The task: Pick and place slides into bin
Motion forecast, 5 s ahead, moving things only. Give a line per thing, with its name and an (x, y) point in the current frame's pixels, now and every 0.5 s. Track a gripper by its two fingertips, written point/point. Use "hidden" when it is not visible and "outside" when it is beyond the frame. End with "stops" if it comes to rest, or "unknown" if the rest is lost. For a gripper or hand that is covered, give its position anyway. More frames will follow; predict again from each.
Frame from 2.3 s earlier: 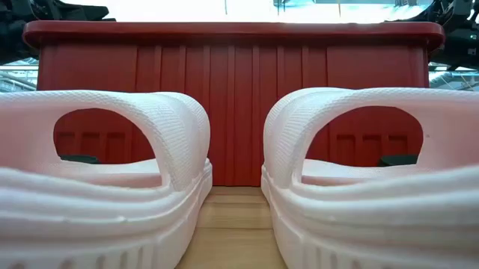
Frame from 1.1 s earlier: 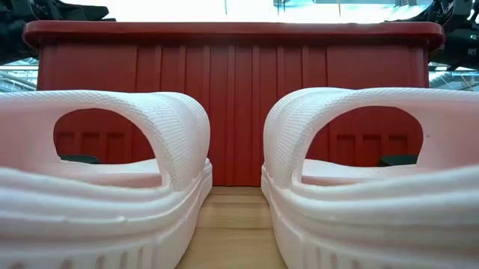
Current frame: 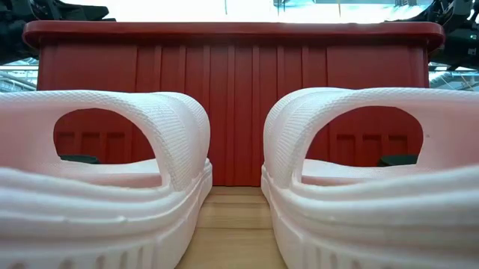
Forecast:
left gripper: (108, 10)/(116, 20) (108, 10)/(116, 20) (108, 10)/(116, 20) (108, 10)/(116, 20) (108, 10)/(116, 20) (108, 10)/(116, 20) (108, 10)/(115, 18) (108, 10)/(109, 17) (108, 10)/(102, 16) (106, 1)/(84, 0) outside
right gripper: (385, 22)/(391, 28) (385, 22)/(391, 28) (385, 22)/(391, 28) (385, 22)/(391, 28) (385, 22)/(391, 28) (385, 22)/(391, 28) (385, 22)/(391, 28) (383, 15)/(392, 16) (380, 7)/(394, 0) (392, 0)/(415, 0) (394, 0)/(421, 0)

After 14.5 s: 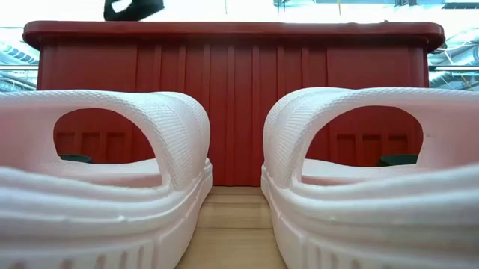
left gripper: (109, 20)/(132, 22) (124, 43)/(147, 45) (138, 67)/(168, 67) (148, 81)/(178, 81) (147, 94)/(178, 94) (143, 102)/(176, 102) (140, 103)/(178, 103) (138, 103)/(180, 103) (141, 99)/(181, 99) (144, 94)/(183, 94) (147, 81)/(187, 81)

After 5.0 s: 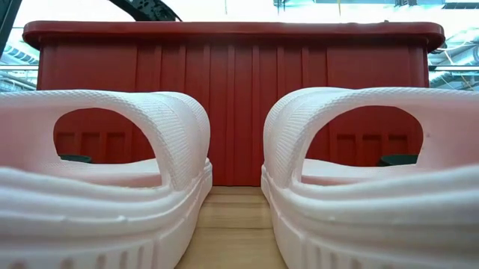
left gripper: (147, 81)/(187, 81) (139, 56)/(170, 56) (135, 32)/(152, 32) outside outside outside outside outside outside (1, 64)/(0, 60) (1, 83)/(0, 79)

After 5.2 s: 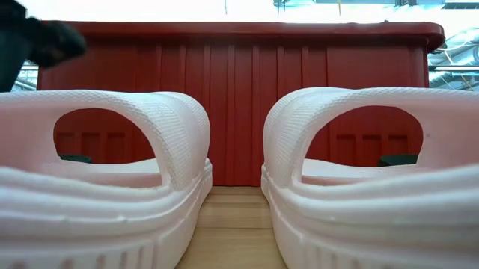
dark green slide: (51, 173) (51, 172) (54, 166) (60, 157) (66, 147) (59, 74) (60, 3) hidden hidden hidden (155, 30)
left gripper: (1, 96)/(0, 91) (17, 147)/(1, 147) (21, 149)/(4, 149) (24, 137)/(7, 138) (26, 126)/(11, 128) (21, 84)/(6, 87) outside outside outside outside (141, 28)/(152, 26)

